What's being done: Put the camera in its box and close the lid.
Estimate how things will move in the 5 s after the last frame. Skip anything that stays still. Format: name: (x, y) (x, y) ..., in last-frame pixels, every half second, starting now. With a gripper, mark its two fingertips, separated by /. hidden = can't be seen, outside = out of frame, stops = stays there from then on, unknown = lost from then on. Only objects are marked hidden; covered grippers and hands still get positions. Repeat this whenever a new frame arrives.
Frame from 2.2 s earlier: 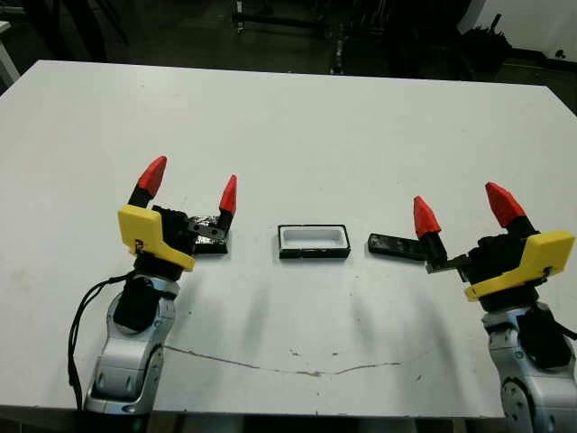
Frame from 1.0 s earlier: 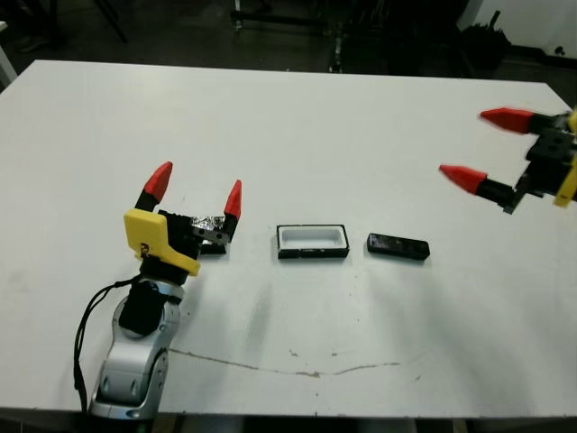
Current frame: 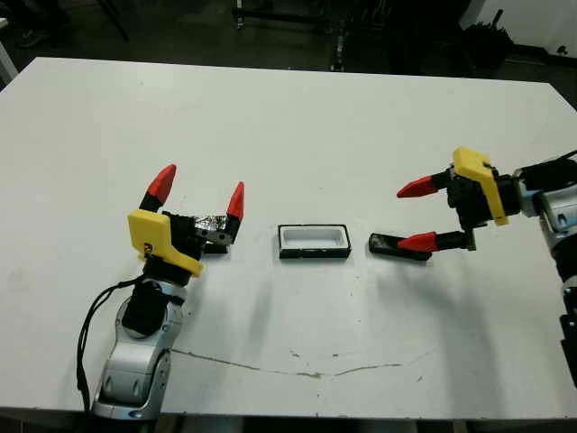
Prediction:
small black camera: (398, 247) (398, 247) (398, 247) (398, 247) (399, 241) (402, 236) (389, 197) (341, 196) (297, 207) (300, 220) (304, 230)
right gripper: (398, 244)/(398, 195) (392, 256)/(389, 209) (389, 265)/(386, 220) (386, 261)/(387, 225) (385, 249)/(388, 228) (388, 243)/(391, 225) (374, 202)/(380, 186) (326, 203)/(331, 184) (282, 215)/(286, 194) (285, 228)/(287, 209) (289, 237)/(292, 218)

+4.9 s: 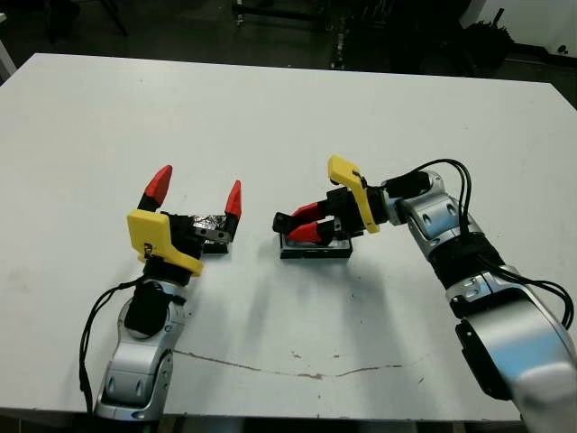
small black camera: (303, 228) (312, 231) (322, 229) (325, 228) (323, 232) (318, 237) stops
left gripper: (170, 166)/(239, 180) (171, 167)/(239, 182) (171, 167)/(239, 182) (171, 166)/(239, 182) (171, 166)/(240, 181) (171, 166)/(239, 182) (171, 168)/(239, 183) (172, 156)/(233, 180) (175, 123)/(217, 174) (186, 128)/(207, 190) (205, 181)/(204, 233)
right gripper: (288, 236)/(290, 217) (298, 238)/(300, 218) (309, 238)/(311, 217) (313, 237)/(316, 215) (312, 242)/(313, 220) (318, 250)/(318, 222) (335, 241)/(335, 197) (365, 217)/(371, 174) (415, 219)/(430, 199) (449, 220)/(465, 215) (456, 218)/(463, 216)

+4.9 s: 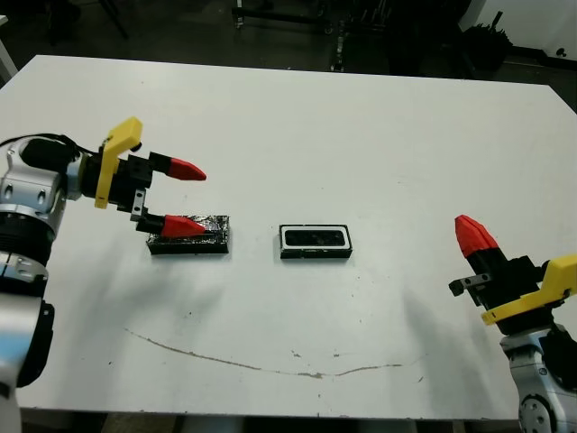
glossy black box lid: (188, 235) (188, 235) (188, 235) (188, 235) (191, 233) (193, 232) (205, 220) (245, 203) (277, 221) (290, 230) (287, 214)
left gripper: (206, 178)/(206, 230) (205, 192)/(199, 246) (202, 203)/(194, 256) (194, 207)/(190, 257) (194, 210)/(193, 252) (195, 214)/(197, 247) (202, 205)/(210, 235) (238, 190)/(250, 217) (271, 208)/(279, 235) (284, 215)/(291, 248) (281, 198)/(288, 233)
right gripper: (456, 218)/(463, 216) (458, 218)/(464, 216) (459, 219)/(465, 216) (460, 220)/(465, 217) (467, 218)/(472, 216) (473, 216)/(479, 214) (471, 217)/(477, 215) (453, 224)/(458, 222) (445, 227)/(451, 224) (440, 229)/(445, 226) (437, 230)/(443, 228)

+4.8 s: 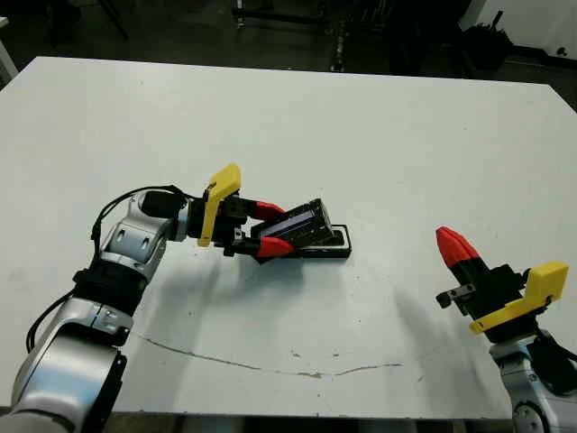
glossy black box lid: (292, 231) (280, 189) (275, 200) (271, 210) (274, 218) (283, 224) (292, 231) (302, 234) (312, 234) stops
left gripper: (287, 215)/(294, 249) (273, 174)/(280, 209) (269, 185)/(277, 218) (266, 196)/(274, 226) (270, 204)/(278, 233) (280, 209)/(287, 240) (289, 214)/(295, 246) (300, 216)/(305, 248) (310, 215)/(315, 248) stops

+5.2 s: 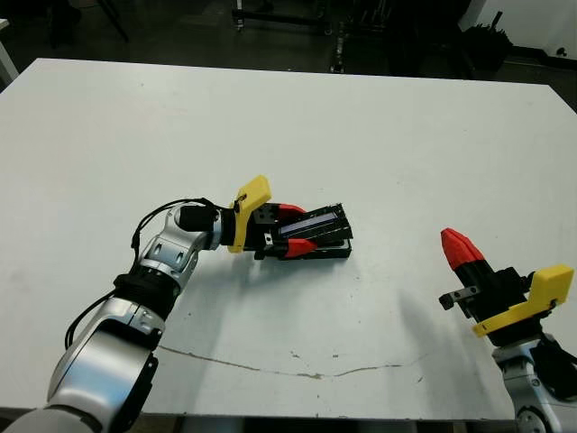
glossy black box lid: (312, 232) (314, 237) (318, 239) (321, 240) (316, 239) (307, 237) (315, 238) stops
left gripper: (307, 214)/(316, 246) (310, 218)/(323, 260) (322, 217)/(332, 270) (325, 218)/(336, 270) (316, 208)/(330, 261) (274, 204)/(285, 257) (201, 198)/(214, 251) (217, 139)/(254, 175) (309, 143)/(333, 158) (317, 177)/(332, 187) (324, 211)/(331, 216)

